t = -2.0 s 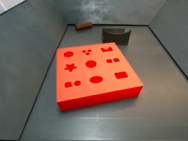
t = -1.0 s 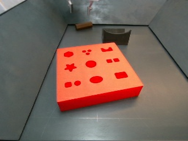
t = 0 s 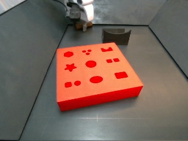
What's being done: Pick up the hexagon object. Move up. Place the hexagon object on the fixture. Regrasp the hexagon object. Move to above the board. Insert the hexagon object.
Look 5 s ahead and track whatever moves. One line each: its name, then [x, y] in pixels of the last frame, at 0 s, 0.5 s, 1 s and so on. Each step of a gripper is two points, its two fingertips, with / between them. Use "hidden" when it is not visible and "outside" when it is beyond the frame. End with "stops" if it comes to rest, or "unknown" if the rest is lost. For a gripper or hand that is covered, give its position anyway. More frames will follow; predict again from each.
brown hexagonal peg: [84, 26] [84, 26] [84, 26] [84, 25] [83, 17] [83, 8] [83, 2] hidden hidden hidden hidden
gripper: [85, 31]/[76, 26] [83, 30]/[79, 28] [83, 30]/[79, 28] [83, 29]/[80, 27] [83, 21]/[79, 20] [83, 14]/[79, 12] [82, 2]/[78, 0] outside outside outside [113, 3]/[104, 3]

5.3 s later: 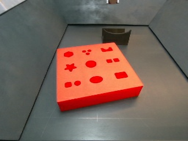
brown hexagonal peg: [113, 1] [118, 3] [117, 14] [116, 29] [116, 30] stops
gripper: [118, 4]/[109, 4] [125, 4]/[116, 4] [123, 16]/[114, 16] [121, 32]/[114, 32] [122, 34]/[114, 34] [128, 27]/[110, 27] [132, 12]/[112, 12] [135, 2]/[113, 0] [135, 2]/outside [134, 1]/outside outside

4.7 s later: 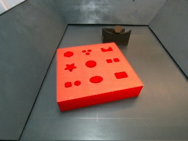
brown hexagonal peg: [117, 31] [117, 31] [117, 31] [117, 31] [117, 31] [117, 31] hidden hidden hidden [120, 17] hidden
gripper: [133, 1]/outside outside outside outside outside [126, 13]/[107, 12] [124, 24]/[107, 24] [124, 31]/[107, 32] [119, 31]/[112, 32] [123, 22]/[114, 22] [125, 10]/[117, 9]

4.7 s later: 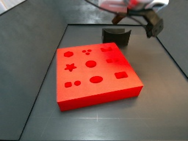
brown hexagonal peg: [120, 17] hidden hidden hidden hidden [90, 0] [89, 0] [81, 7] [68, 22] [62, 38] [66, 42]
gripper: [124, 18]/[115, 17] [127, 3]/[118, 2] outside outside outside outside outside outside [75, 22]/[63, 20] [68, 35]/[57, 33] [73, 38]/[62, 37]

